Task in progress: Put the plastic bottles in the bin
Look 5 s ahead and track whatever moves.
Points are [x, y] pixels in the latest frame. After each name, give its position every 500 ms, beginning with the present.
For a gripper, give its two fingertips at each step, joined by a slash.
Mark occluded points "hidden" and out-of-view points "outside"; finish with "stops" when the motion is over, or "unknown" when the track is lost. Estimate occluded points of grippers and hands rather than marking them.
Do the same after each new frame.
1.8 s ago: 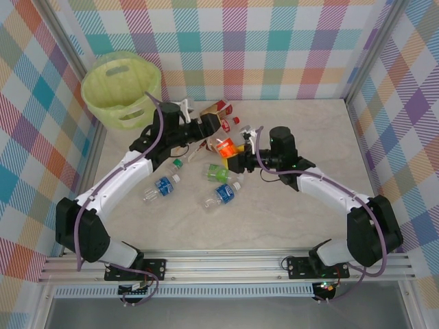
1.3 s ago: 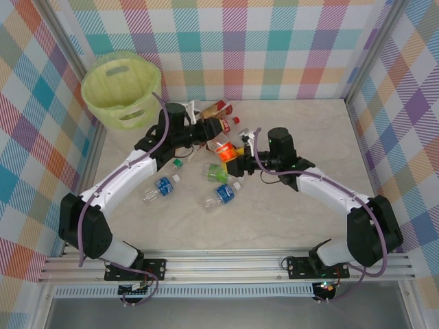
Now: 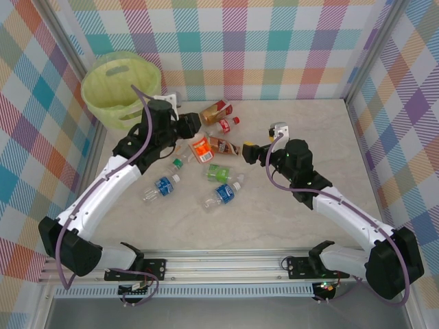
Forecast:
orange-label bottle: [198, 144] [160, 97] [125, 80] [121, 79] hidden hidden hidden hidden hidden hidden hidden
blue-label water bottle: [160, 188] [160, 188] [160, 188] [160, 188] [160, 188] [160, 188] [160, 188] [160, 188] [163, 190] [167, 193] [170, 194]
robot's left gripper: [187, 119]/[197, 118] [141, 68]/[155, 66] [93, 52]/[106, 48] [96, 62]/[106, 56] [89, 70]/[106, 49] [90, 81]/[110, 62] [108, 103]/[125, 86] [139, 148]/[155, 134] [138, 182]/[155, 167] [148, 188]/[164, 174] [158, 203]/[178, 193]

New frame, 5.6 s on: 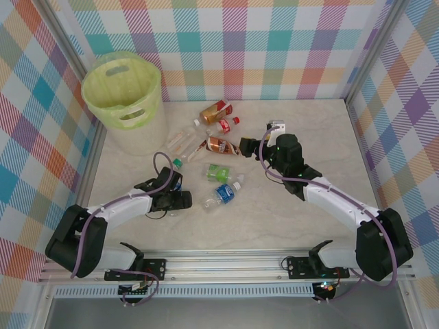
blue-label water bottle: [174, 193] [176, 190] [176, 173] [182, 140] [182, 102] [139, 65] [103, 61] [109, 86] hidden hidden [130, 99]
robot's left gripper: [167, 203]/[187, 201] [170, 199]/[184, 198] [174, 183]/[188, 180] [184, 149]/[197, 146] [187, 112]/[201, 110] [131, 70]/[148, 65] [99, 72]/[114, 63] [84, 82]/[108, 67] [97, 81]/[122, 68] [148, 94]/[175, 91] [179, 123]/[202, 129]
robot's right gripper: [243, 138]/[265, 137] [240, 140]/[261, 136] [229, 146]/[248, 136] [226, 153]/[242, 140] [228, 155]/[243, 140] [231, 153]/[247, 138] [235, 154]/[252, 139] [239, 154]/[258, 141] [240, 153]/[260, 143] [239, 152]/[260, 145] [235, 151]/[254, 143]

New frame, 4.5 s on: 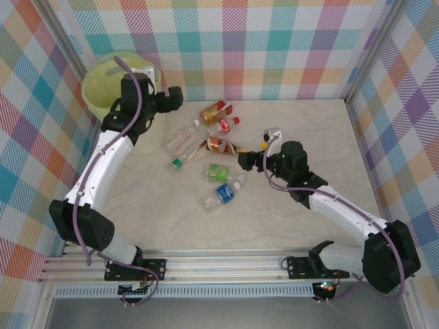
clear bottle with green cap: [190, 151] [190, 151] [190, 151] [191, 151] [192, 150] [192, 147] [188, 126] [163, 81] [129, 56] [116, 62] [126, 88]
robot's left gripper: [149, 94]/[175, 91] [179, 123]/[202, 130] [180, 145]/[201, 153] [184, 147]/[200, 154] [187, 145]/[201, 152] [190, 148]/[199, 152] [186, 123]/[197, 126] [161, 80]/[174, 80] [117, 47]/[129, 43] [107, 65]/[119, 55] [120, 77]/[138, 61]

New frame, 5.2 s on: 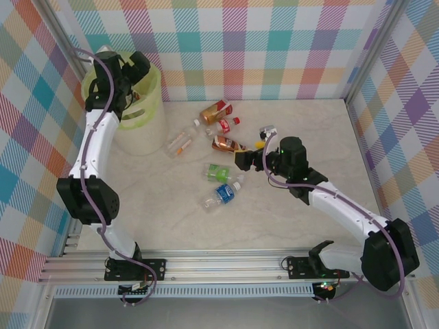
blue-label water bottle: [221, 196] [221, 196] [221, 196] [221, 196] [221, 194] [213, 186] [205, 167] [201, 154] [200, 152] [200, 150] [169, 110]
robot's left gripper: [122, 76]/[140, 59] [129, 84]/[147, 68] [118, 119]/[137, 103] [102, 163]/[121, 144] [106, 165]/[124, 146] [128, 162]/[145, 145] [168, 153]/[185, 144] [190, 153]/[207, 149] [198, 149]/[210, 147] [195, 143]/[207, 142] [157, 100]/[172, 97]
robot's right gripper: [235, 152]/[254, 145] [230, 171]/[245, 156] [223, 197]/[224, 176] [225, 205]/[220, 186] [226, 204]/[220, 188] [214, 198]/[212, 183] [200, 174]/[206, 160] [202, 165]/[211, 154] [199, 167]/[208, 156] [202, 164]/[214, 147] [220, 147]/[242, 133]

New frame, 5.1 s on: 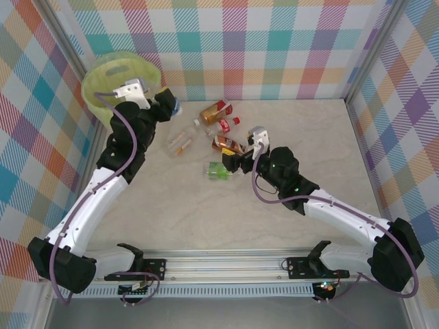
blue-label water bottle: [163, 101] [127, 70] hidden hidden hidden [114, 106] stops
robot's left gripper: [149, 92]/[165, 89] [109, 59]/[127, 54] [76, 77]/[96, 67] [76, 80]/[103, 67] [102, 76]/[130, 67] [165, 75]/[194, 81] [190, 108]/[213, 120] [180, 128]/[201, 136] [173, 139]/[193, 145] [178, 150]/[197, 154] [181, 144]/[197, 146]
robot's right gripper: [224, 149]/[246, 136] [227, 148]/[250, 138] [228, 149]/[251, 139] [229, 151]/[252, 141] [229, 151]/[252, 142] [229, 151]/[253, 142] [232, 148]/[256, 140] [234, 147]/[259, 139] stops

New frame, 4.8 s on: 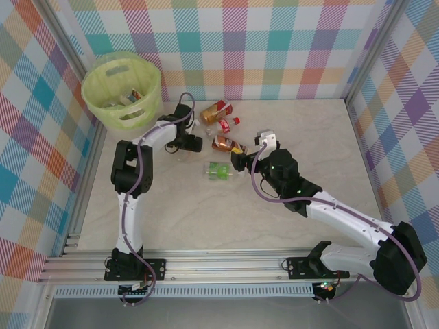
clear bottle with pale label: [186, 143] [187, 143] [190, 132] [166, 108] [141, 84] [122, 67] [123, 81] [124, 94] [124, 102] stops
robot's left gripper: [178, 145]/[196, 148] [183, 144]/[194, 146] [185, 135]/[198, 137] [185, 117]/[198, 118] [157, 86]/[172, 86] [107, 57]/[123, 53] [119, 81]/[136, 74] [117, 85]/[140, 75] [124, 84]/[147, 74] [142, 94]/[165, 86] [144, 138]/[161, 124]
robot's right gripper: [235, 149]/[260, 141] [235, 150]/[260, 143] [227, 155]/[250, 144] [219, 157]/[238, 143] [215, 157]/[233, 141] [215, 158]/[233, 141] [217, 159]/[235, 142] [217, 159]/[235, 143] [219, 162]/[238, 146] [229, 170]/[244, 152] [229, 176]/[238, 158]

